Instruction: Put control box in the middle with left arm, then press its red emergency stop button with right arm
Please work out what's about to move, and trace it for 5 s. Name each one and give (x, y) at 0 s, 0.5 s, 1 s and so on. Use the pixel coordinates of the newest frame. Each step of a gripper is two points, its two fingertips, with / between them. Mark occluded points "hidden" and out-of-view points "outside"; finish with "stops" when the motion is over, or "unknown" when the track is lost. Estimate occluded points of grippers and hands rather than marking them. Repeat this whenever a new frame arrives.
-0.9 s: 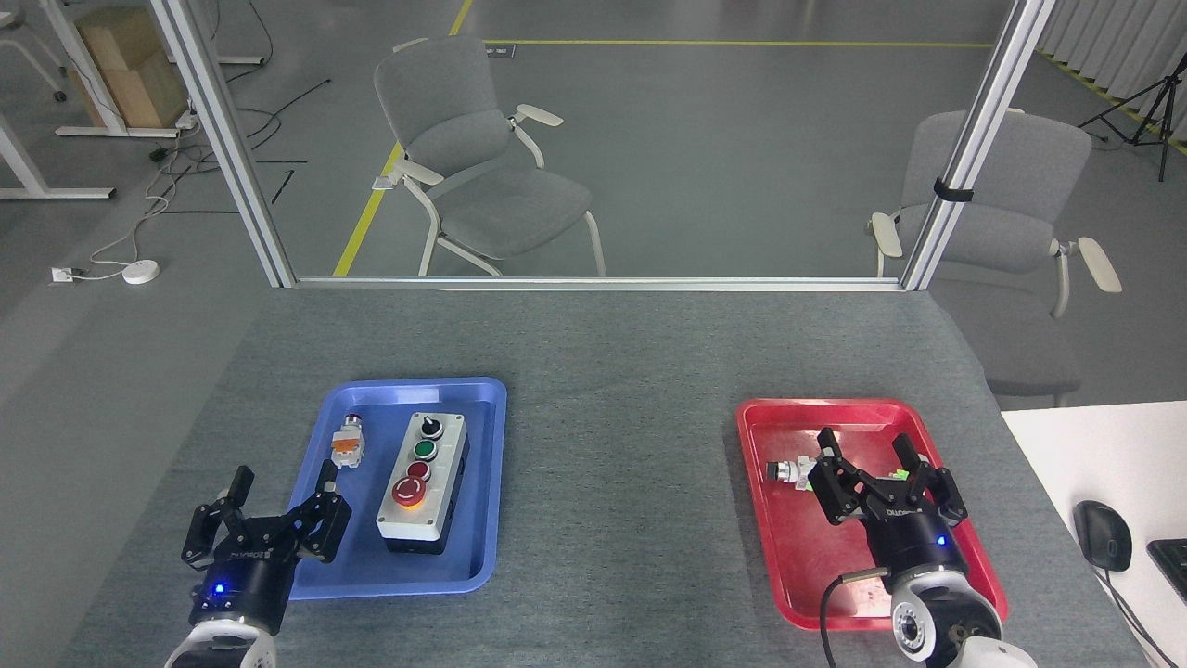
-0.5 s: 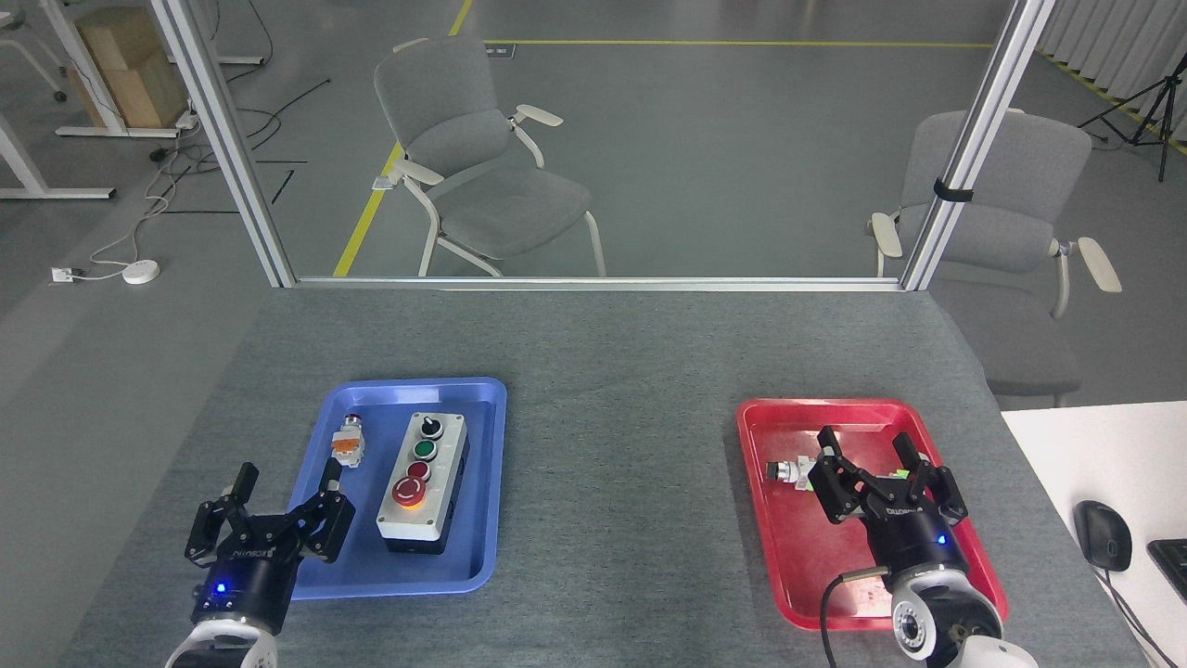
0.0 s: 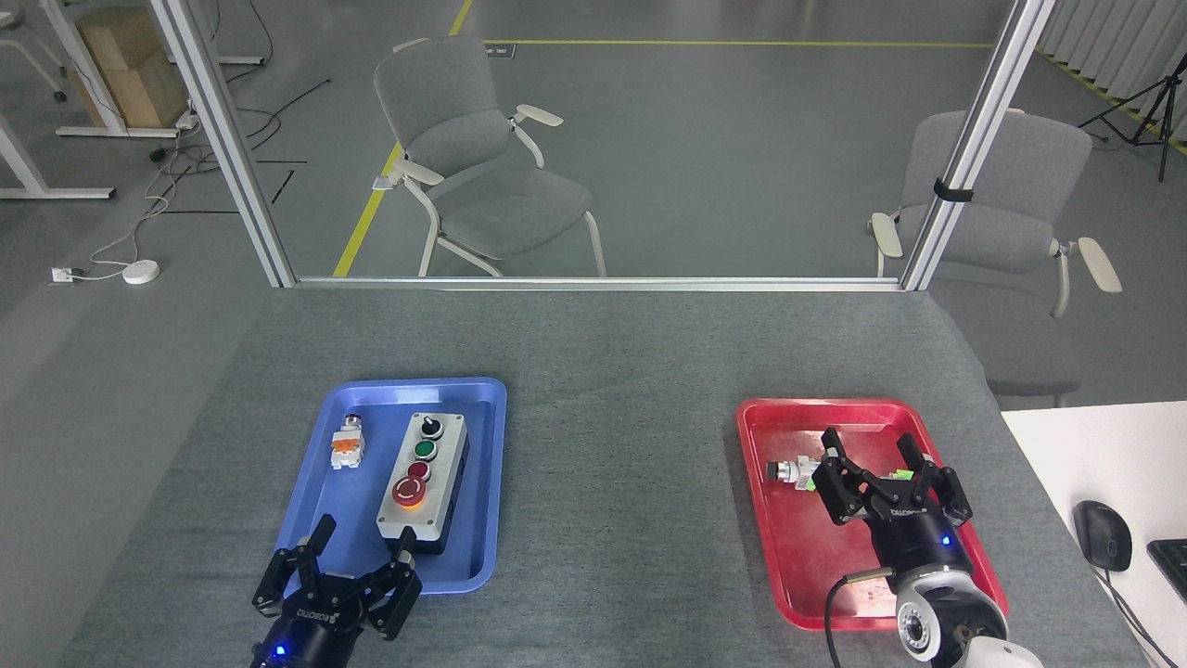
grey control box with buttons: (423, 482) (423, 482) (423, 482) (423, 482) (424, 481) (425, 477) (436, 427) (556, 444) (632, 486) (647, 509) (647, 517)
robot's left gripper: (332, 517)/(405, 526) (373, 528)/(443, 537) (373, 520)/(442, 525) (385, 512)/(451, 515) (390, 500)/(453, 500) (404, 492)/(433, 492) (426, 448)/(426, 448) (543, 461)/(543, 461) (627, 499)/(627, 499) (636, 522)/(638, 522) (600, 527)/(660, 550)

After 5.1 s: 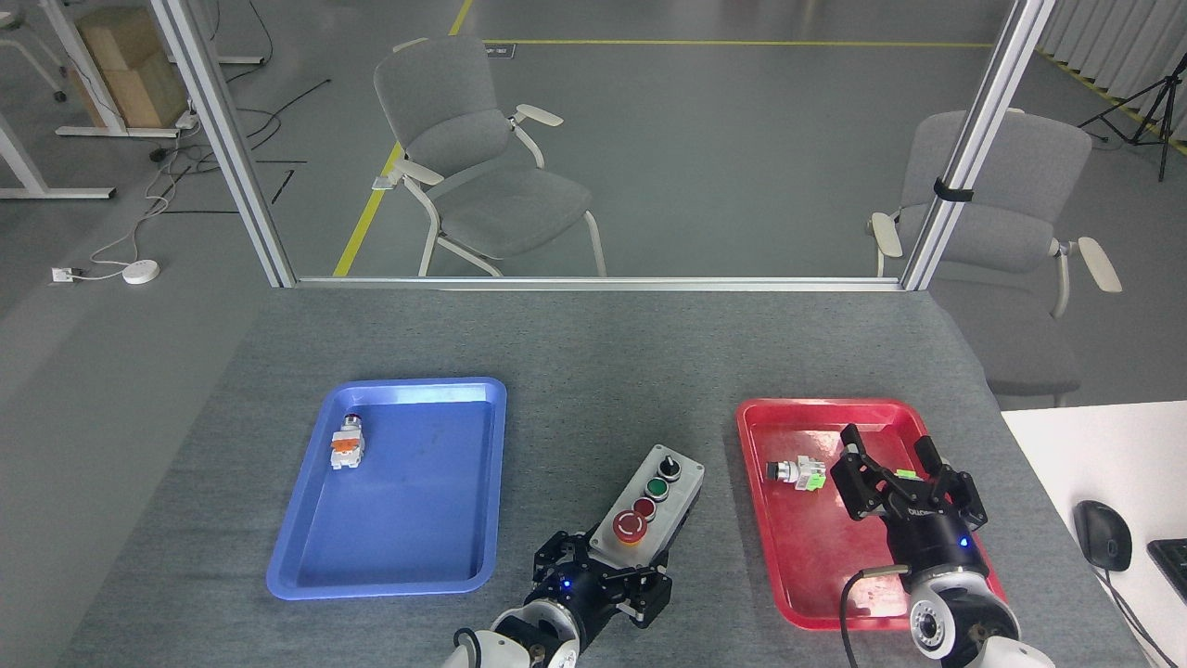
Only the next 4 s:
robot's left gripper: (599, 529)/(660, 552) (507, 563)/(570, 593) (303, 486)/(375, 490) (240, 422)/(311, 411) (231, 422)/(302, 408) (217, 431)/(290, 413) (235, 462)/(306, 444) (267, 503)/(335, 482) (268, 505)/(335, 482)
robot's right gripper: (916, 439)/(849, 430) (869, 405)/(869, 405) (706, 428)/(706, 428) (620, 504)/(620, 504) (626, 513)/(615, 517) (745, 415)/(704, 413) (863, 418)/(822, 414) (907, 443)/(840, 431) (906, 455)/(838, 442)

